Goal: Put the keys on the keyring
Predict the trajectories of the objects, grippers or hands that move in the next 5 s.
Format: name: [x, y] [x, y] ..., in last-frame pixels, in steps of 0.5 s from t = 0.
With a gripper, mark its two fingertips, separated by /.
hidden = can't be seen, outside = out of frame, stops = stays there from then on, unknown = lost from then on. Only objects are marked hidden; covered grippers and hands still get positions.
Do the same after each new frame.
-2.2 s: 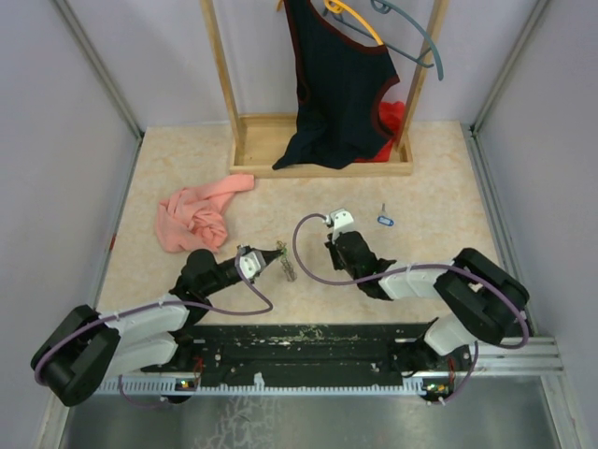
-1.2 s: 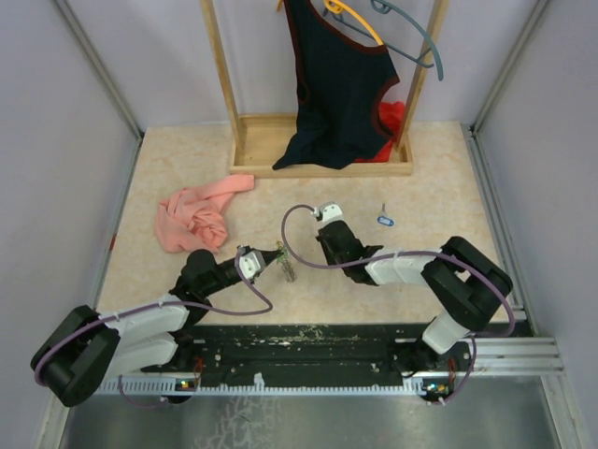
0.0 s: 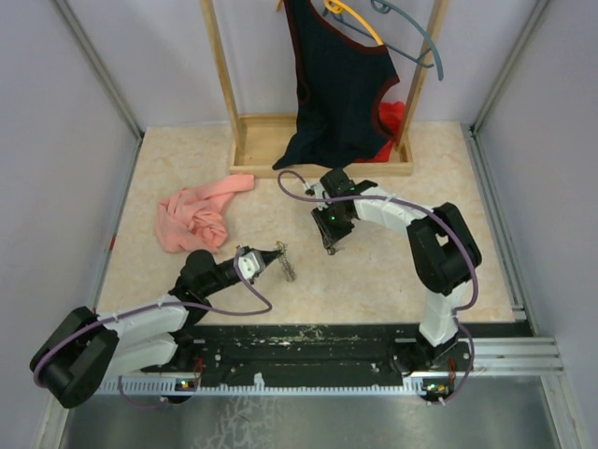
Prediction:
metal keyring with coils and green tag: [287, 263] [287, 263] [287, 263] [287, 264] [287, 265] [289, 265] [291, 266] [294, 265] [299, 267] stops
small key with dark yellowish head: [335, 251] [333, 251] [333, 251] [334, 251] [334, 245] [325, 244] [315, 243] [308, 246] [307, 255] [304, 258] [304, 259]
robot's left gripper: [283, 252]/[283, 252] [283, 253]/[283, 253] [283, 253]/[283, 253] [283, 253]/[283, 253] [284, 255]/[284, 255] [287, 258]/[287, 258] [289, 257]/[289, 257] [292, 255]/[292, 255] [296, 258]/[296, 258] stops
robot's right gripper: [325, 246]/[330, 243] [326, 248]/[330, 245] [326, 246]/[328, 244] [327, 247]/[327, 246] [328, 243]/[329, 243] [323, 230]/[323, 230] [316, 236]/[317, 235] [309, 242]/[309, 241] [307, 249]/[307, 248] [303, 252]/[303, 251] [303, 254]/[303, 253]

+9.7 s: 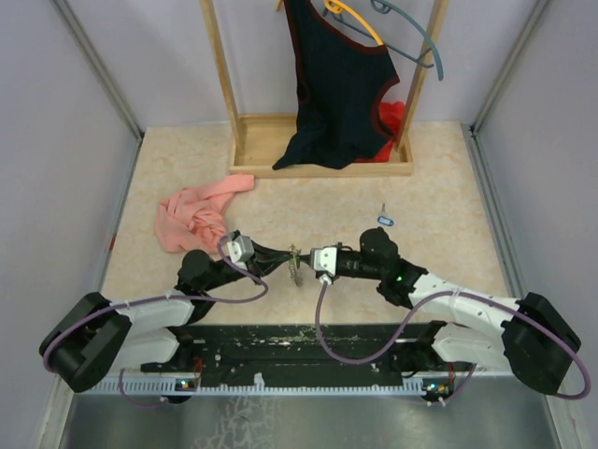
metal keyring with coils and green tag: [295, 266] [296, 268] [298, 276] [298, 276] [298, 279] [298, 278] [298, 267] stops
robot's left gripper: [292, 253]/[292, 253] [291, 255]/[291, 255] [288, 255]/[291, 262] [295, 252]/[297, 260] [298, 259]/[299, 265] [300, 259]/[300, 259] [296, 255]/[296, 255] [296, 255]/[296, 255] [296, 253]/[296, 253] stops

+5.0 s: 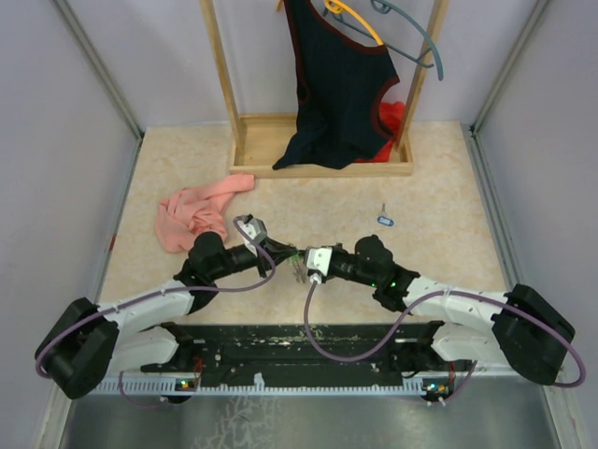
robot's left gripper: [296, 249]/[296, 249] [297, 248]/[297, 248] [294, 247]/[295, 250] [293, 249]/[297, 257] [299, 251]/[301, 259] [303, 257]/[303, 257] [302, 252]/[302, 252] [299, 251]/[299, 251] [295, 247]/[297, 251] [299, 250]/[302, 257] [303, 259]/[303, 260]

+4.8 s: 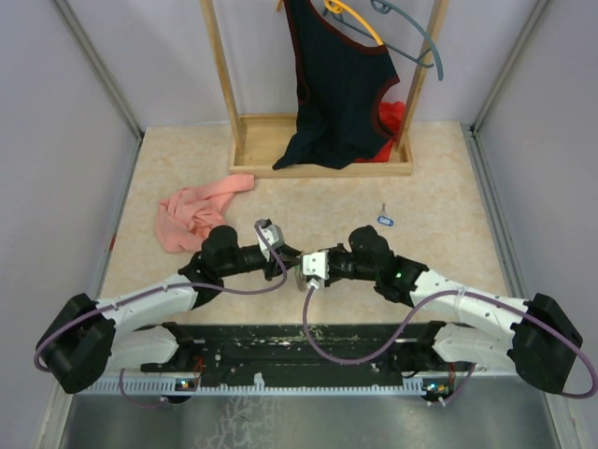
robot's left gripper: [302, 255]/[304, 260] [304, 258]/[304, 258] [302, 255]/[302, 255] [301, 254]/[301, 254] [301, 251]/[301, 251] [301, 250]/[301, 250] [294, 249]/[295, 249] [279, 247]/[287, 253] [277, 250]/[284, 258] [285, 253]/[291, 263] [294, 259]/[297, 266]

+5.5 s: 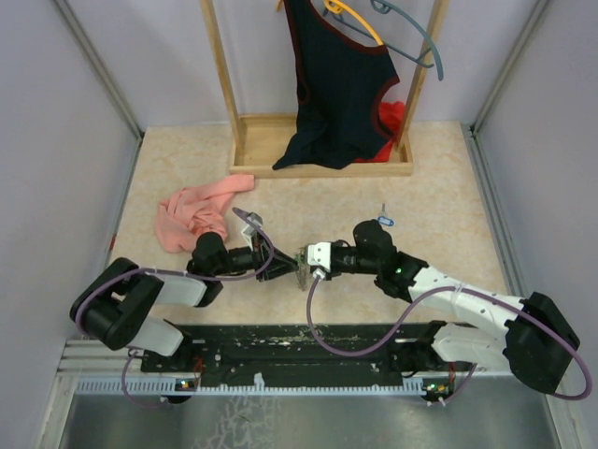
metal keyring with coils and green tag: [302, 268] [302, 269] [301, 271] [300, 268] [300, 268] [299, 264] [300, 263] [299, 260] [298, 258] [298, 257] [298, 253]
small key with dark yellowish head: hidden hidden hidden hidden [310, 249] [305, 247] [304, 245] [305, 243] [304, 241] stops
robot's left gripper: [297, 263]/[298, 266] [298, 261]/[299, 264] [299, 261]/[299, 261] [297, 263]/[297, 263] [293, 260]/[293, 260] [292, 256]/[292, 256] [291, 254]/[291, 254] [290, 253]/[290, 253] stops
robot's right gripper: [301, 257]/[301, 256] [301, 257]/[301, 256] [301, 257]/[301, 256] [307, 248]/[308, 245] [308, 250]/[310, 245] [296, 259]/[297, 257] [292, 253]/[293, 252] stops

